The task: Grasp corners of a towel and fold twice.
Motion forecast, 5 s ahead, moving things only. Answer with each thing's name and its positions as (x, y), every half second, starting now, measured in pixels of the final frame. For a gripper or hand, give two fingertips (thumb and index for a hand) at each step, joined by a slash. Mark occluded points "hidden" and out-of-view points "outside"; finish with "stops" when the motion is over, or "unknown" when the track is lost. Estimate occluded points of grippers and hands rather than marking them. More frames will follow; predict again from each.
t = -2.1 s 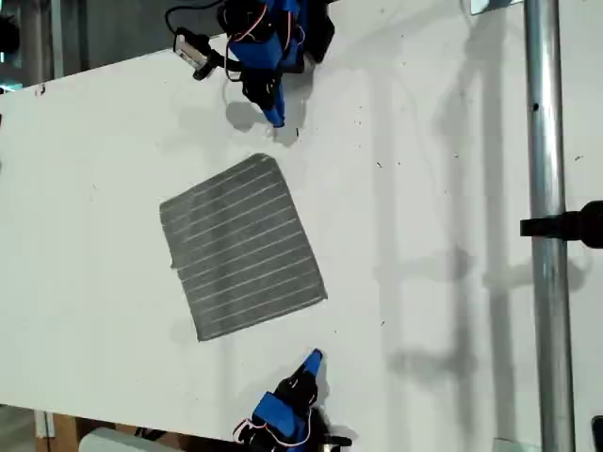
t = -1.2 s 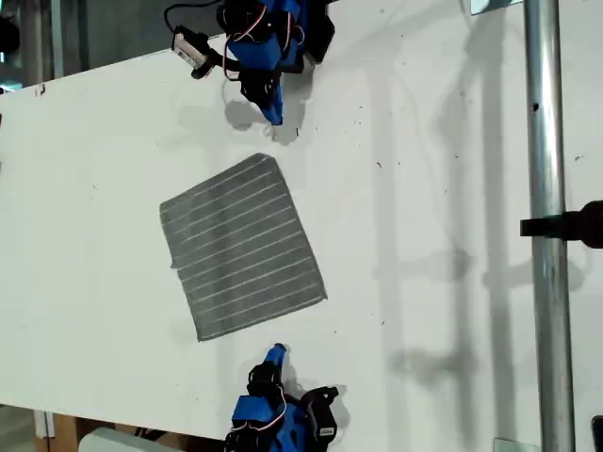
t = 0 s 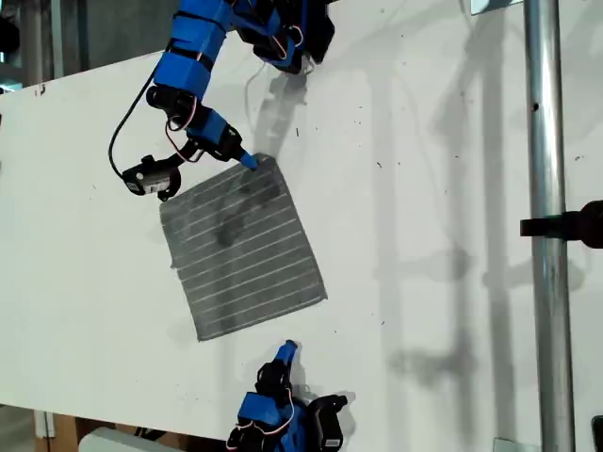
gray striped towel: (242, 248) (242, 247) (240, 247) (240, 247) (240, 247) (240, 247) (240, 247) (241, 247) (248, 247) (259, 246) (263, 248)
robot's left gripper: (293, 344)/(293, 344) (294, 344)/(294, 344) (294, 344)/(294, 344) (274, 345)/(274, 345) (254, 313)/(254, 313) (254, 299)/(269, 286) (285, 286)/(299, 273) (298, 289)/(304, 280) (305, 286)/(306, 286) (331, 300)/(331, 299) (283, 297)/(284, 297)
robot's right gripper: (241, 158)/(231, 149) (254, 159)/(240, 143) (256, 168)/(255, 167) (257, 169)/(256, 168) (257, 169)/(257, 169) (257, 169)/(257, 169) (257, 169)/(257, 169) (257, 169)/(257, 169) (258, 169)/(257, 168) (289, 161)/(288, 161) (245, 187)/(245, 187)

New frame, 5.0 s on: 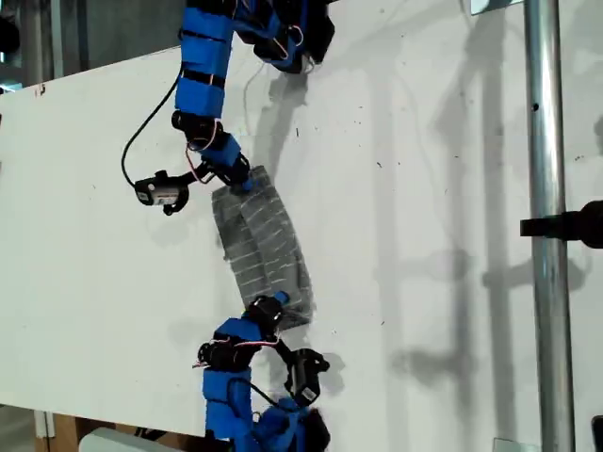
gray striped towel: (263, 248) (252, 253) (241, 259) (237, 262) (238, 263) (238, 263) (238, 263) (240, 266) (248, 269) (266, 217) (274, 201)
human hand: outside outside (596, 91)/(601, 86) outside outside outside outside (568, 114)/(563, 107) outside outside outside
robot's left gripper: (283, 297)/(284, 297) (216, 315)/(216, 315) (250, 318)/(250, 317) (252, 328)/(253, 323) (249, 350)/(250, 343) (279, 334)/(279, 334) (289, 334)/(289, 334) (293, 335)/(293, 335) stops
robot's right gripper: (245, 187)/(245, 187) (181, 206)/(181, 206) (217, 196)/(217, 196) (223, 196)/(218, 188) (208, 153)/(203, 128) (224, 111)/(228, 93) (213, 144)/(215, 118) (214, 196)/(216, 173) (230, 214)/(230, 210) (243, 137)/(243, 135) (245, 192)/(245, 189)

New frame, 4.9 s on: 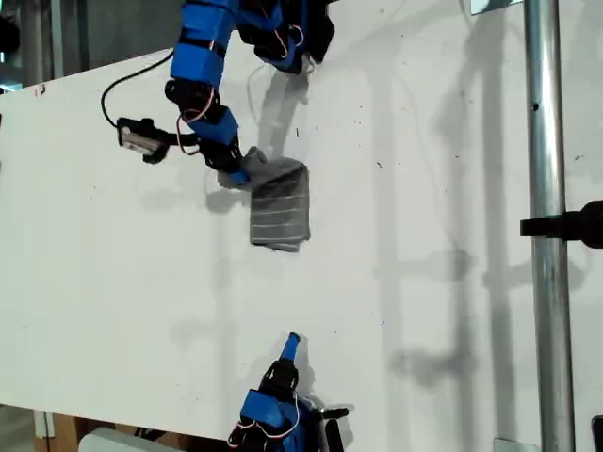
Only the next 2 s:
gray striped towel: (273, 200) (279, 210) stops
robot's left gripper: (295, 336)/(295, 336) (295, 336)/(295, 336) (296, 338)/(296, 338) (317, 354)/(317, 354) (324, 358)/(324, 358)
robot's right gripper: (241, 179)/(241, 176) (244, 230)/(242, 208) (221, 173)/(221, 173) (265, 131)/(267, 128) (300, 118)/(301, 109)

